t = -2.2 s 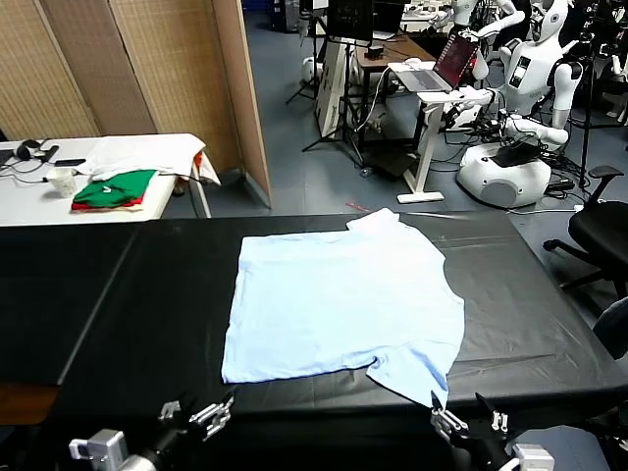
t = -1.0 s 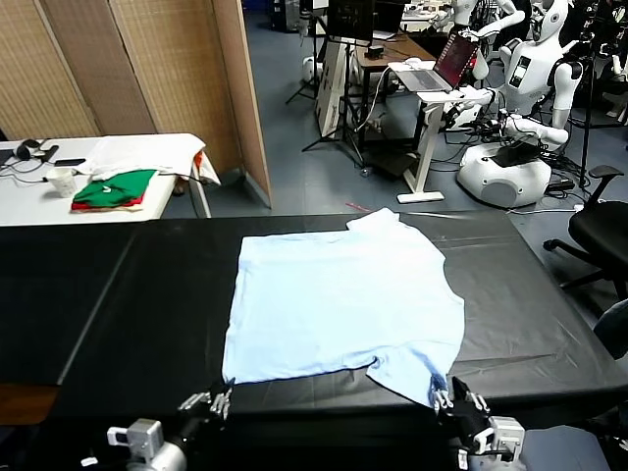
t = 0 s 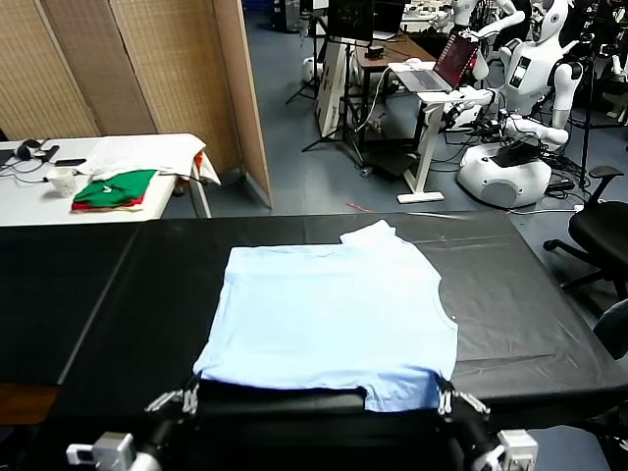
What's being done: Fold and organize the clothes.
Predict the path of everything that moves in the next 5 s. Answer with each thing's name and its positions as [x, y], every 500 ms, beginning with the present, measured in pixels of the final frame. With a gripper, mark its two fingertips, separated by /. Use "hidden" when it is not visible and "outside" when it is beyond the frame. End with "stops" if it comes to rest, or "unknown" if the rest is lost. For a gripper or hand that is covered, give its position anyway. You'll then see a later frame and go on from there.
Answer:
light blue T-shirt: [334, 318] [333, 300] [331, 290] [331, 287] [332, 287] [332, 287] [330, 289] [322, 297] [312, 308] [306, 313] [305, 314]
robot's left gripper: [203, 368]/[207, 368] [210, 323]/[214, 323] [215, 311]/[219, 311] [222, 304]/[225, 304] [202, 314]/[239, 316] [202, 332]/[240, 335] [219, 338]/[227, 338] [217, 343]/[220, 344] [194, 366]/[199, 367] [153, 363]/[198, 370] [168, 320]/[208, 318]
robot's right gripper: [431, 341]/[427, 341] [419, 299]/[415, 300] [412, 288]/[409, 288] [416, 289]/[410, 289] [456, 306]/[419, 309] [460, 318]/[426, 320] [435, 325]/[429, 326] [441, 334]/[438, 334] [440, 352]/[433, 353] [448, 323]/[408, 328] [427, 272]/[391, 277]

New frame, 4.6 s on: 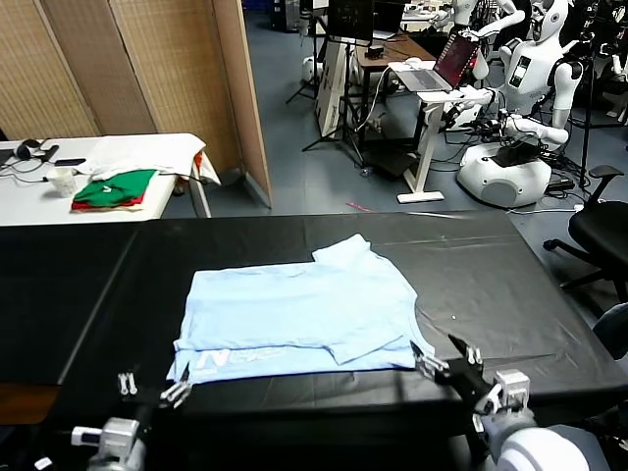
light blue T-shirt: [305, 314] [305, 314] [305, 314] [305, 314] [306, 314] [306, 313] [305, 317] [304, 325] [304, 332] stops
robot's left gripper: [150, 356]/[195, 362] [174, 309]/[213, 307] [183, 275]/[216, 273] [181, 273]/[213, 270] [196, 274]/[208, 273] [202, 271]/[205, 271] [197, 267]/[200, 267] [195, 290]/[198, 291] [187, 317]/[190, 318] [174, 328]/[199, 332] [172, 304]/[210, 304]
robot's right gripper: [446, 311]/[407, 316] [422, 263]/[387, 269] [399, 238]/[369, 242] [387, 241]/[358, 245] [377, 241]/[364, 242] [377, 233]/[374, 234] [392, 244]/[389, 245] [404, 279]/[401, 280] [400, 315]/[397, 316] [411, 312]/[391, 317] [429, 283]/[393, 288]

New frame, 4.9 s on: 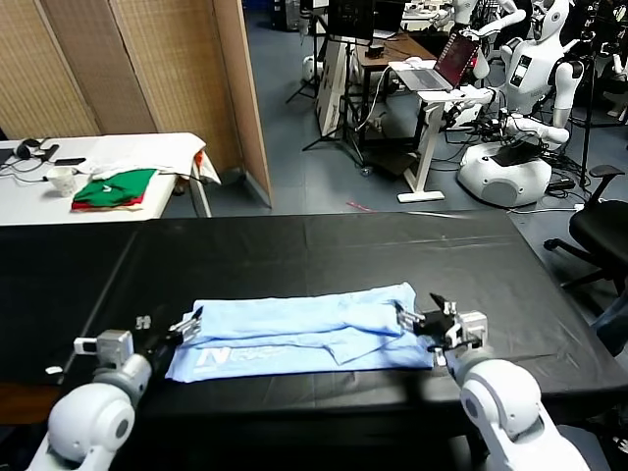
light blue T-shirt: [303, 334] [303, 332] [303, 331] [303, 330] [303, 330] [303, 330] [304, 330] [304, 330] [302, 330] [256, 329] [267, 328]
robot's left gripper: [166, 305]/[206, 307] [178, 301]/[213, 299] [199, 306]/[203, 306] [198, 294]/[202, 294] [176, 298]/[212, 297] [180, 322]/[214, 315] [178, 331]/[212, 324] [188, 333]/[214, 327] [202, 333]/[206, 332] [147, 316]/[152, 316] [199, 309]/[204, 310]
robot's right gripper: [430, 286]/[393, 292] [426, 281]/[392, 283] [417, 281]/[401, 282] [415, 280]/[407, 280] [437, 276]/[400, 279] [451, 289]/[413, 292] [447, 294]/[409, 296] [444, 292]/[406, 295] [442, 291]/[404, 294] [444, 294]/[406, 296] [456, 305]/[416, 306]

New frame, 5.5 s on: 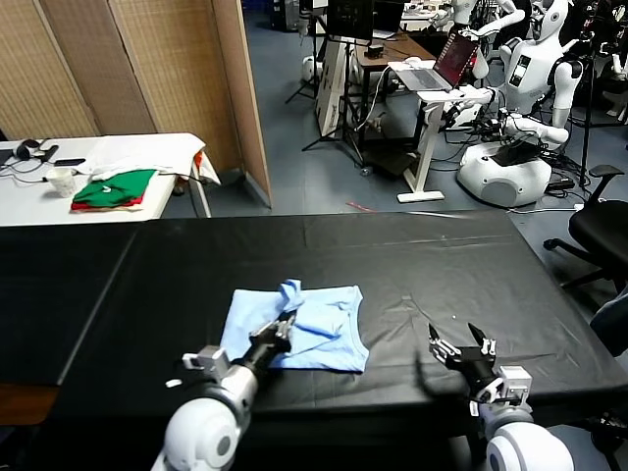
light blue T-shirt: [294, 328] [302, 329] [301, 329] [301, 329] [302, 329] [302, 329] [303, 329] [294, 329] [239, 325] [156, 316] [161, 321]
robot's left gripper: [295, 306]/[299, 306] [330, 306]/[334, 306] [334, 310]/[340, 310] [312, 305]/[344, 300] [230, 305]/[266, 302] [225, 312]/[259, 307] [237, 322]/[267, 314] [254, 318]/[259, 316] [199, 311]/[204, 311] [94, 273]/[100, 274] [189, 292]/[194, 292]
robot's right gripper: [468, 320]/[428, 320] [466, 321]/[426, 321] [456, 321]/[416, 323] [420, 308]/[383, 315] [374, 306]/[339, 321] [383, 296]/[347, 304] [408, 293]/[370, 298] [416, 293]/[377, 297] [421, 297]/[383, 301] [413, 300]/[375, 304] [417, 311]/[378, 314]

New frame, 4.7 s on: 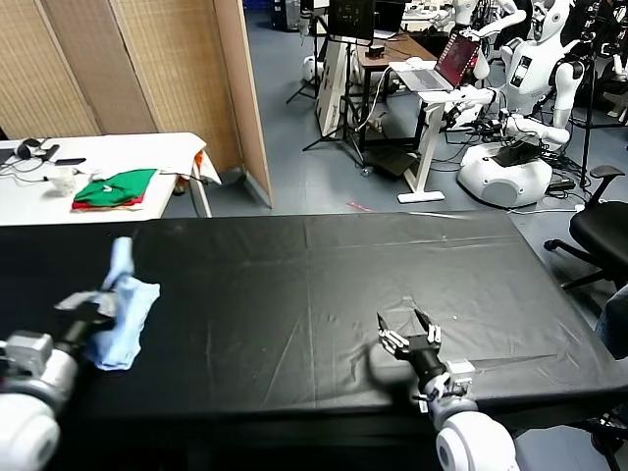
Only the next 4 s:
light blue T-shirt: [123, 313] [186, 326] [225, 334] [225, 334] [232, 334] [269, 333] [291, 333] stops
robot's left gripper: [102, 270]/[108, 271] [232, 299]/[237, 299] [242, 303]/[278, 307] [212, 302]/[252, 306] [203, 307]/[243, 310] [204, 308]/[244, 310] [205, 307]/[245, 309] [191, 321]/[231, 322] [185, 344]/[227, 345]
robot's right gripper: [414, 305]/[376, 309] [410, 315]/[373, 317] [363, 324]/[328, 328] [309, 330]/[274, 341] [296, 333]/[272, 342] [336, 324]/[333, 325] [376, 319]/[347, 326] [430, 318]/[389, 325] [469, 337]/[421, 341]

